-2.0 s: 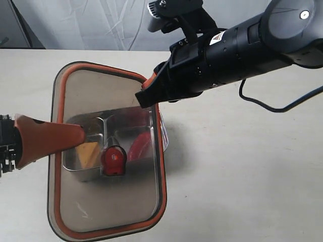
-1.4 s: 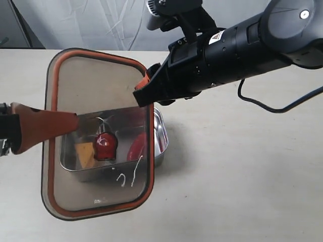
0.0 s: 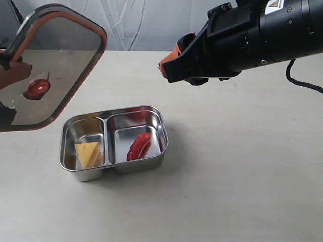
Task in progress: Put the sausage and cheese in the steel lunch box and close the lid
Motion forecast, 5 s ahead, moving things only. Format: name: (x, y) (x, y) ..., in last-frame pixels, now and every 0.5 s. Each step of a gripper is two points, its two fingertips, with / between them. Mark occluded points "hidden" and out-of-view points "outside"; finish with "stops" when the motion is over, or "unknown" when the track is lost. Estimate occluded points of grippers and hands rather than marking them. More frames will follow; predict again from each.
smoky transparent lid with orange valve: (44, 71) (55, 70) (75, 85) (88, 99) (99, 111) (109, 124) (110, 129) (109, 133) (110, 138) (109, 139) (108, 141)
robot's left gripper: (22, 61)/(31, 69) (53, 68)/(58, 78) (81, 78)/(85, 87) (121, 111)/(123, 120) (125, 127)/(126, 134) (119, 128)/(120, 135) (114, 132)/(116, 140) (115, 139)/(117, 149) (113, 142)/(118, 163) (110, 139)/(116, 167) (112, 140)/(117, 169)
robot's right gripper: (161, 70)/(182, 60) (167, 73)/(187, 62) (199, 50)/(222, 39) (264, 36)/(290, 23) (289, 40)/(317, 26) stops

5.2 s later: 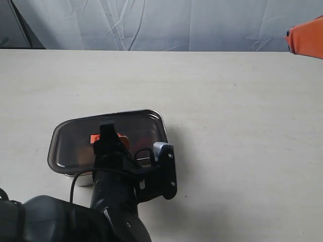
robot's left gripper: (112, 140)/(117, 169) (117, 141)/(122, 171) (126, 156)/(133, 189) (120, 139)/(133, 164) (79, 116)/(79, 116) (56, 132)/(56, 132) (49, 151)/(49, 152) (58, 155)/(59, 155) (64, 163)/(64, 163) (66, 163)/(67, 163) (67, 163)/(67, 163)
robot's right gripper: (289, 42)/(317, 28) (289, 42)/(317, 28) (265, 91)/(289, 78) (264, 89)/(289, 76) (250, 79)/(250, 79) (221, 103)/(221, 103) (199, 119)/(199, 119) (187, 120)/(187, 120) (187, 122)/(187, 122) (189, 136)/(189, 136) (168, 161)/(168, 161)

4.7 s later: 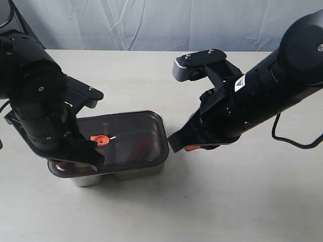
robot's left gripper: (66, 163)/(67, 163) (67, 163)/(67, 163) (69, 166)/(69, 166) (69, 166)/(69, 166) (71, 165)/(71, 165) (72, 165)/(72, 165) (72, 165)/(72, 165) (72, 165)/(72, 165) (69, 159)/(69, 159) (36, 168)/(36, 169) (36, 178)/(37, 178)
robot's right gripper: (185, 145)/(185, 145) (166, 163)/(166, 163) (166, 165)/(166, 165) (159, 192)/(159, 192) (152, 192)/(152, 192) (150, 187)/(150, 187) (148, 181)/(148, 181) (145, 173)/(145, 173) stops

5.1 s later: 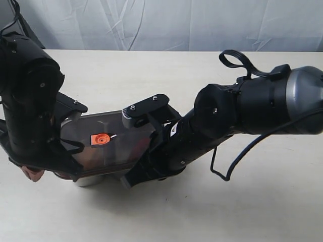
smoky transparent lid with orange valve: (110, 143) (112, 142) (116, 139) stops
robot's left gripper: (38, 179)/(38, 179) (48, 178)/(49, 178) (48, 173)/(49, 173) (42, 153)/(42, 153) (44, 149)/(44, 149) (62, 133)/(62, 133) (80, 135)/(81, 135) (82, 144)/(83, 144) (82, 147)/(82, 147) (82, 152)/(83, 152) (78, 137)/(78, 137)
robot's right gripper: (145, 173)/(145, 173) (145, 173)/(145, 173) (145, 171)/(145, 171) (158, 138)/(158, 138) (159, 112)/(159, 112) (175, 106)/(175, 106) (162, 119)/(162, 119) (158, 131)/(158, 131) (158, 134)/(158, 134) (157, 137)/(157, 137) (160, 117)/(160, 117)

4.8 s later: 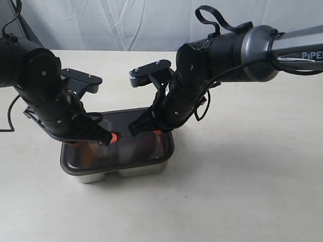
robot's left gripper: (83, 151)/(83, 151) (53, 80)/(53, 80) (15, 126)/(15, 126) (13, 126)/(14, 127) (13, 126)/(13, 126) (13, 126)/(13, 126) (13, 126)/(13, 126) (13, 126)/(13, 126) (4, 107)/(4, 107) outside outside
robot's right gripper: (157, 135)/(157, 135) (186, 98)/(186, 98) (222, 140)/(222, 140) (227, 129)/(227, 129) outside outside outside outside stops

